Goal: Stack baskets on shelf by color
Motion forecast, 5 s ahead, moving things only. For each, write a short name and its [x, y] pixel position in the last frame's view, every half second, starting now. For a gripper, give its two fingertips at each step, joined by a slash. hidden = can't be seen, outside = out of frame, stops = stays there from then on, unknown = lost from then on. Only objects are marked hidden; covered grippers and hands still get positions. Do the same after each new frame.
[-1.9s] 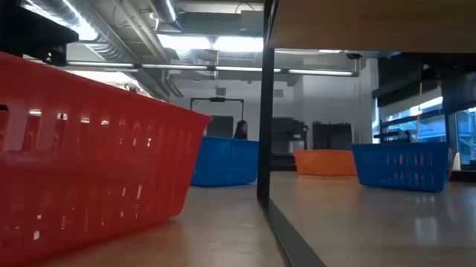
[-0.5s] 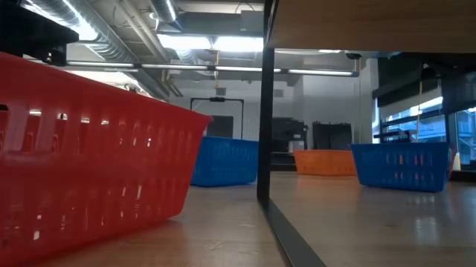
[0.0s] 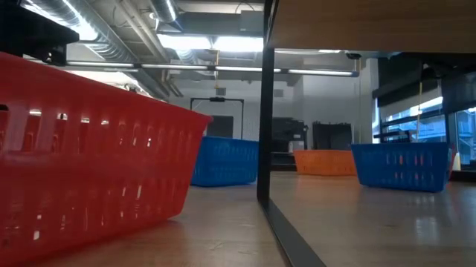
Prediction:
left gripper: [58, 74]/[64, 74] [51, 41]/[61, 41] outside outside [97, 27]/[116, 25] [91, 26]/[112, 24] [87, 37]/[106, 38] [84, 51]/[99, 56] [77, 81]/[93, 85] [78, 116]/[97, 118] [85, 135]/[104, 136]

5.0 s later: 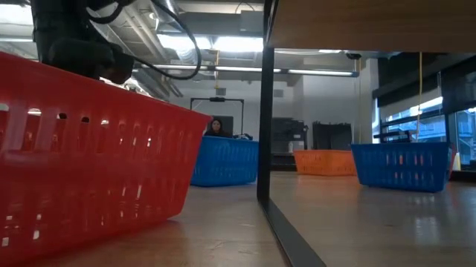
blue plastic basket: [216, 161] [216, 161] [216, 161] [210, 160] [203, 142] [202, 73] hidden hidden hidden hidden [262, 4]
left gripper: [85, 135]/[104, 136] [108, 113]/[125, 114] [138, 132]/[156, 131] [150, 146]/[161, 144] [165, 136]/[171, 135] [177, 67]/[182, 66] outside outside outside outside outside

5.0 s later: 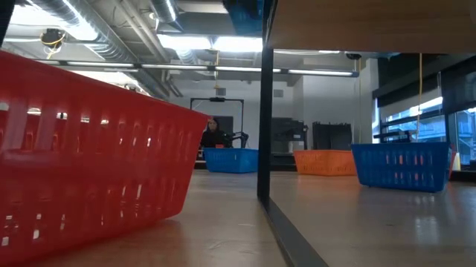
blue plastic basket: [262, 4] [268, 5] [273, 6] [274, 4] [276, 3] [278, 2] [279, 1] [280, 0] [278, 0] [283, 3] hidden

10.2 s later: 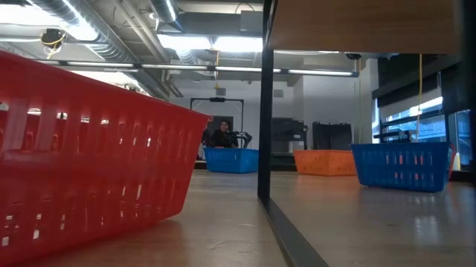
red plastic basket: [86, 159] [86, 159] [86, 159] [86, 159] [86, 159] [86, 159] [86, 159] [87, 158] [84, 157] [79, 155] [76, 154]
left gripper: outside outside outside outside outside [116, 77]/[133, 84] [113, 115]/[128, 120] [116, 123]/[123, 125] [123, 124]/[130, 125] [126, 124]/[133, 126] [126, 125]/[134, 127]

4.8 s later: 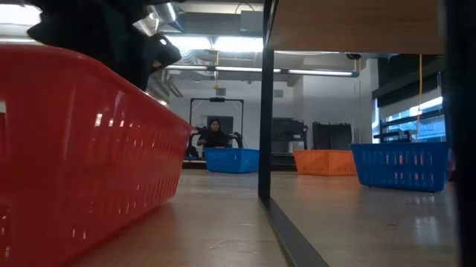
red plastic basket: [76, 154] [76, 154] [76, 154] [76, 155] [78, 157] [106, 89] [187, 26] [273, 3] [275, 3] [277, 2] [282, 1]
left gripper: [128, 125]/[135, 126] [124, 126]/[132, 127] [120, 127]/[128, 128] [115, 129]/[122, 130] [115, 126]/[122, 127] [130, 59]/[137, 60] outside outside outside outside outside

